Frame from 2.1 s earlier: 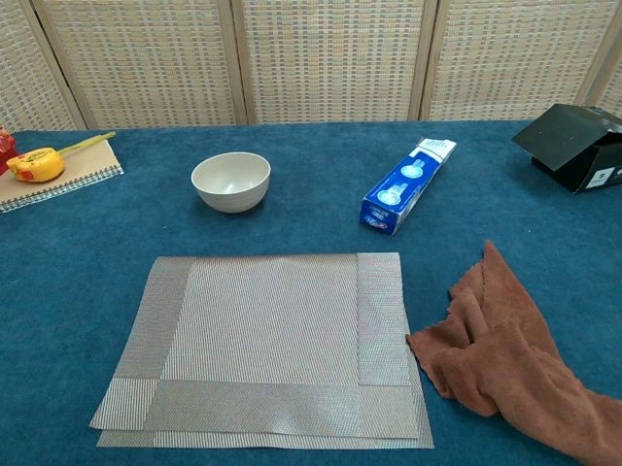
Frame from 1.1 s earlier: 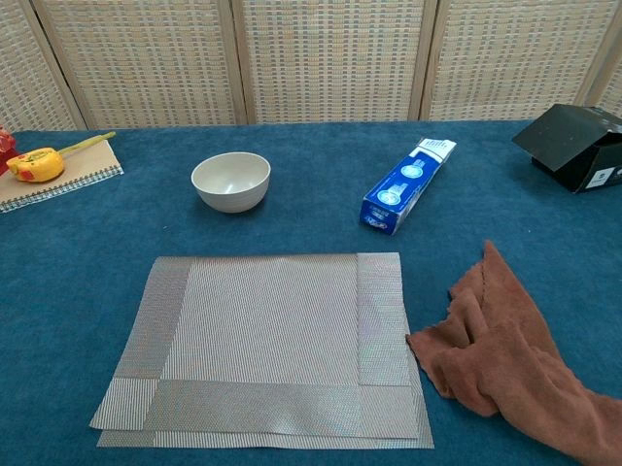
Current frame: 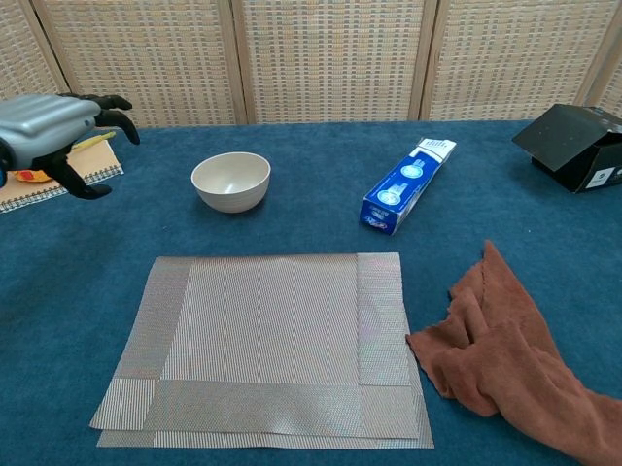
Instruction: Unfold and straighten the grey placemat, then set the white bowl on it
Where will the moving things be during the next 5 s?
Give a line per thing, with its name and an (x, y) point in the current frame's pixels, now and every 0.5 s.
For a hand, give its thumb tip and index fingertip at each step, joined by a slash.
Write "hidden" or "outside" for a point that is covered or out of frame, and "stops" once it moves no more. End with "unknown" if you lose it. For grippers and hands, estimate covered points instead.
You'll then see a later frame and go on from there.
white bowl: (231, 182) (231, 182) (231, 181) (233, 170) (146, 157) (116, 198) (96, 206) stops
left robot hand: (109, 189)/(137, 143) (178, 204)/(198, 170) (215, 214)/(229, 191) (211, 200)/(216, 186) (122, 190)/(126, 178) (84, 213)/(93, 188) (60, 224)/(96, 166) (43, 233)/(91, 160) (31, 328)/(85, 264) (61, 405)/(97, 369) (67, 429)/(104, 394)

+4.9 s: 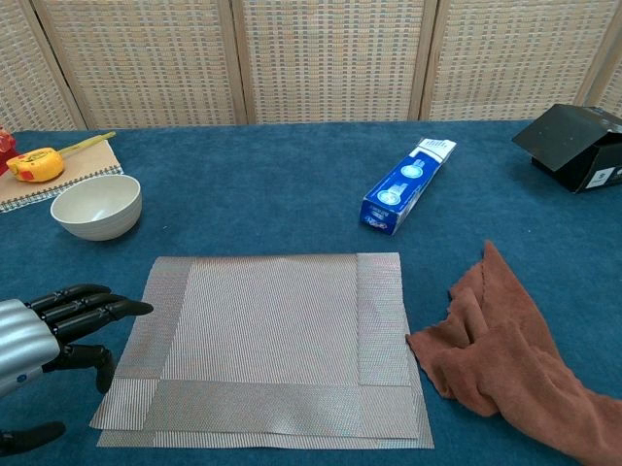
grey placemat: (270, 351) (270, 351) (270, 351) (270, 351) (269, 350) (266, 347) (264, 332) (267, 326) (270, 310) (274, 294) (273, 307)
left robot hand: (64, 427)/(102, 391) (82, 428)/(112, 402) (101, 419)/(118, 405) (99, 410)/(103, 407) (106, 382)/(110, 379) (135, 241)/(140, 236) (152, 175)/(156, 171) (173, 150)/(176, 146) (182, 140)/(185, 135) (185, 150)/(192, 118) (158, 157)/(167, 77)

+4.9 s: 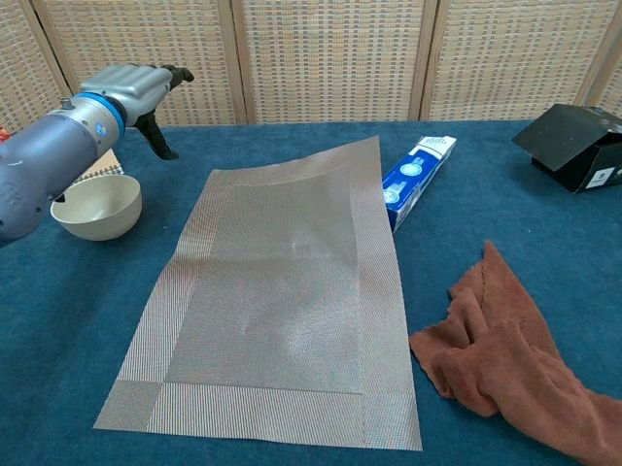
brown cloth: (511, 361) (511, 361) (511, 361) (511, 361) (511, 361) (511, 361) (513, 364) (522, 364) (524, 294) (529, 185) (534, 249)
left robot hand: (177, 156)/(183, 82) (83, 160)/(104, 61) outside outside outside outside outside outside outside outside outside
right robot hand: outside outside outside outside (527, 409)/(450, 267) (523, 416)/(452, 290) (525, 416)/(481, 322) (526, 391)/(505, 327) (523, 297)/(514, 245) (530, 172)/(530, 115) (561, 185)/(535, 110)

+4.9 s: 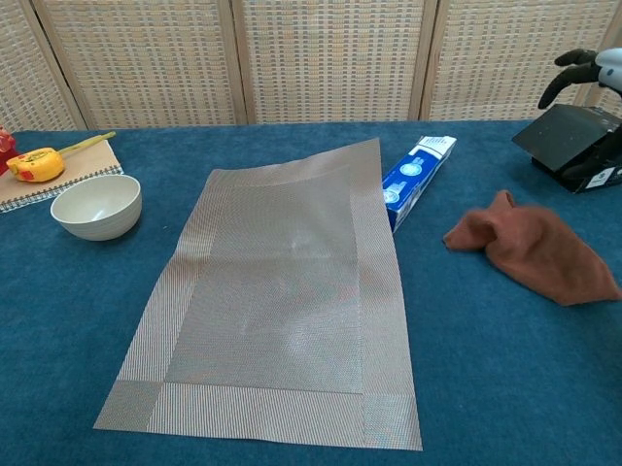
grey placemat: (273, 307) (273, 307) (273, 307) (273, 307) (273, 307) (273, 307) (273, 307) (265, 303) (263, 303) stops
right robot hand: (564, 176)/(541, 107) (548, 222)/(507, 125) (440, 372)/(377, 251) (425, 418)/(359, 296) (418, 446)/(352, 325) (428, 440)/(364, 323) (423, 438)/(360, 320) (398, 420)/(345, 309) (392, 407)/(348, 328) (385, 403)/(342, 349) (375, 396)/(342, 359)

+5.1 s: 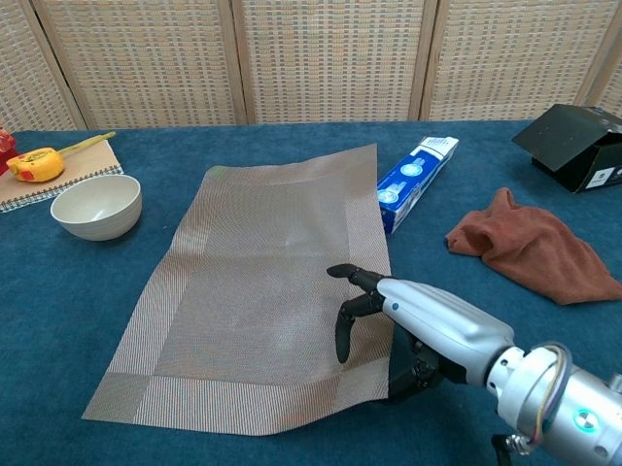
grey placemat: (260, 299) (263, 297) (278, 294) (328, 294) (416, 282) (454, 265) (451, 266) (451, 267) (445, 270) stops
blue and white carton: (407, 184) (407, 184) (410, 183) (418, 178) (432, 171) (442, 167) stops
left robot hand: outside outside outside outside outside outside outside outside outside (0, 218)/(24, 126) (100, 233)/(144, 143)
right robot hand: (373, 395)/(342, 361) (366, 382)/(354, 364) (393, 355)/(387, 344) (468, 313)/(460, 301) (560, 251)/(551, 240) (598, 189)/(591, 177) (570, 181)/(561, 167) (620, 160)/(580, 84) outside outside outside

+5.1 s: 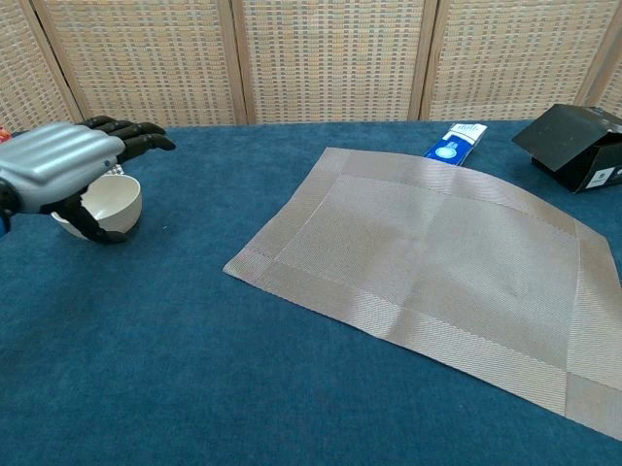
grey placemat: (444, 271) (444, 271) (444, 271) (445, 270) (445, 270) (447, 272) (430, 277) (381, 293) (346, 316) (331, 328) (326, 332)
left robot hand: (124, 237)/(174, 148) (188, 260)/(239, 174) (224, 267)/(273, 191) (237, 256)/(283, 198) (244, 257)/(272, 228) (254, 252)/(263, 246) (236, 250)/(240, 248) (174, 278)/(180, 275) (128, 340)/(134, 338) (94, 393)/(150, 343) (66, 380)/(145, 258)

